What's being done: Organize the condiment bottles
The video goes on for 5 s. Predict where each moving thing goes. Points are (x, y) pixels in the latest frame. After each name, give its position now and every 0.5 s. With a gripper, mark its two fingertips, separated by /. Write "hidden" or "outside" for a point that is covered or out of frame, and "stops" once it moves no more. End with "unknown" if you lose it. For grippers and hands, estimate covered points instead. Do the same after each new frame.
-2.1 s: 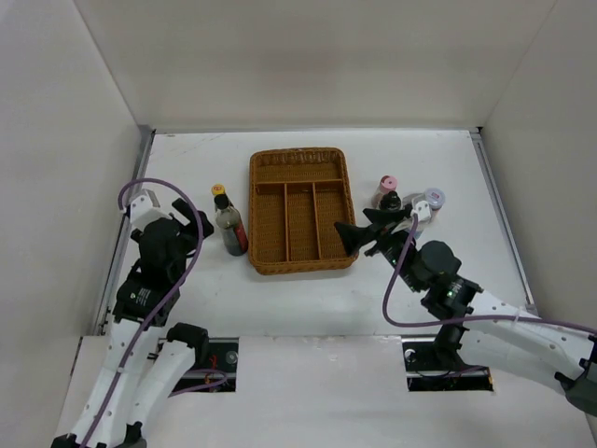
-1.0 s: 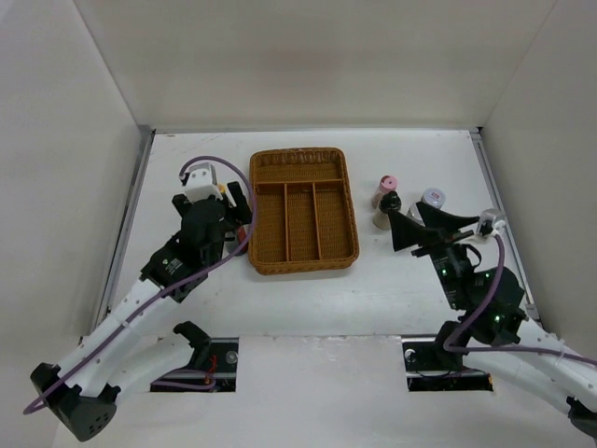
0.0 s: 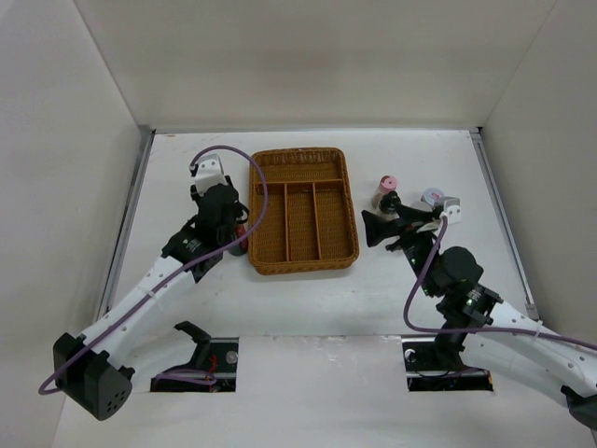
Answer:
tall dark sauce bottle with black cap: (231, 229) (237, 217) (243, 205) (252, 192) (260, 177) (267, 162) (271, 156) stops
robot's left gripper: (217, 197)/(229, 194) (216, 197)/(228, 195) (215, 174)/(228, 172) (249, 138)/(261, 136) (253, 112)/(264, 110) (258, 116)/(269, 115) (252, 121)/(280, 117) (216, 156)/(247, 148) (211, 192)/(234, 184) (212, 193)/(223, 188) (233, 185)/(245, 182)
robot's right gripper: (364, 209)/(394, 203) (363, 209)/(394, 203) (360, 211)/(390, 205) (358, 212)/(388, 205) (355, 213)/(385, 206) stops

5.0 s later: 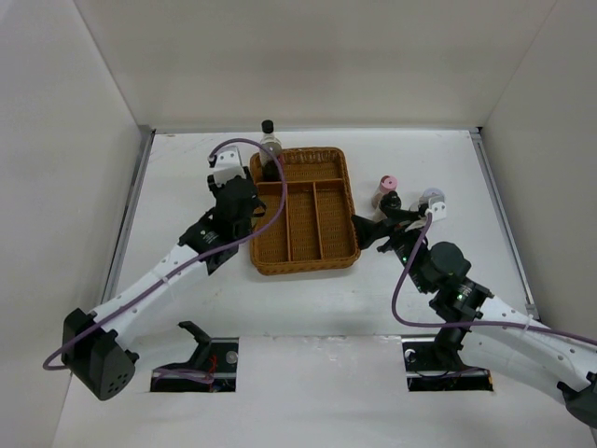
blue-label shaker with silver lid: (413, 225) (413, 225) (413, 225) (413, 225) (413, 225) (413, 225) (411, 224) (371, 212) (330, 200) (298, 189) (301, 189)
robot's left gripper: (233, 185)/(246, 182) (257, 172)/(269, 170) (260, 170)/(271, 168) (254, 173)/(274, 170) (227, 187)/(260, 177) (204, 244)/(228, 227) (213, 241)/(236, 225) stops
robot's right gripper: (353, 214)/(383, 206) (353, 214)/(383, 206) (351, 215)/(380, 208) (352, 213)/(382, 206) (385, 196)/(398, 197) (414, 199)/(447, 211) (409, 204)/(437, 215) (404, 217)/(426, 223) (324, 191)/(347, 189) (289, 173)/(310, 169) (288, 180)/(313, 174)

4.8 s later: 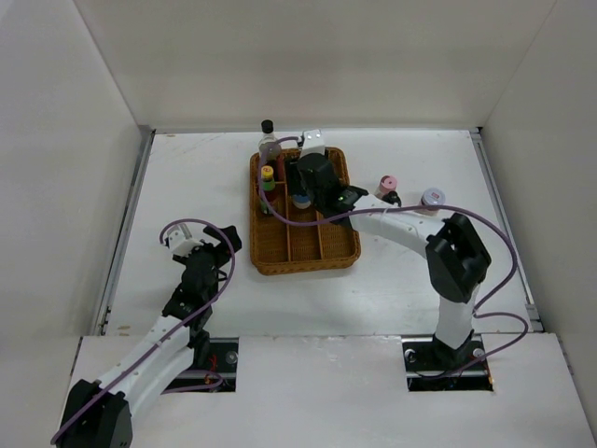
spice jar with black top: (386, 211) (386, 211) (386, 211) (382, 206) (350, 202) (310, 216) (303, 222) stops
spice jar with pink cap: (384, 192) (384, 192) hidden hidden (384, 192) (384, 192) hidden (384, 192) (380, 187) (334, 181) (330, 198)
robot's right gripper: (290, 176)/(311, 171) (290, 174)/(321, 168) (382, 185)/(414, 191) (377, 204)/(402, 207) (350, 189)/(374, 189) (297, 213)/(319, 207) (298, 209)/(328, 201) (375, 179)/(405, 185) (380, 179)/(396, 181) (333, 174)/(350, 173) (321, 192)/(346, 190)

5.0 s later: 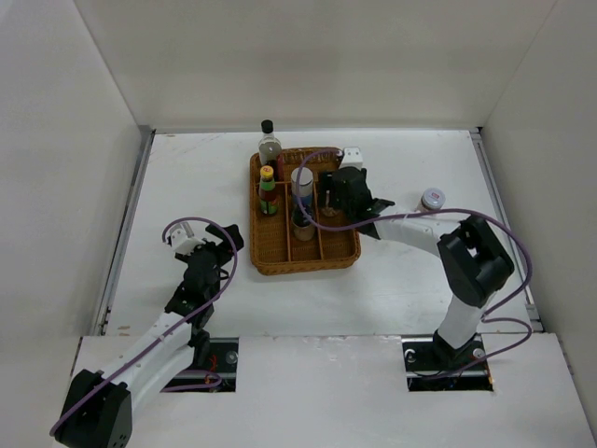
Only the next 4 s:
short jar with white lid: (429, 205) hidden (429, 205) (387, 206) hidden (337, 229) stops
robot's left gripper: (212, 240)/(234, 225) (213, 240)/(235, 225) (213, 240)/(236, 224) (214, 239)/(236, 223) (215, 242)/(239, 226) (213, 247)/(238, 230) (212, 243)/(236, 227) (205, 253)/(227, 232) (198, 252)/(220, 229)
robot's right gripper: (321, 191)/(346, 189) (401, 172)/(432, 183) (422, 195)/(447, 206) (389, 196)/(412, 202) (327, 219)/(349, 216) (320, 210)/(352, 207) (398, 189)/(423, 198) (416, 202)/(424, 207) (395, 198)/(395, 198)

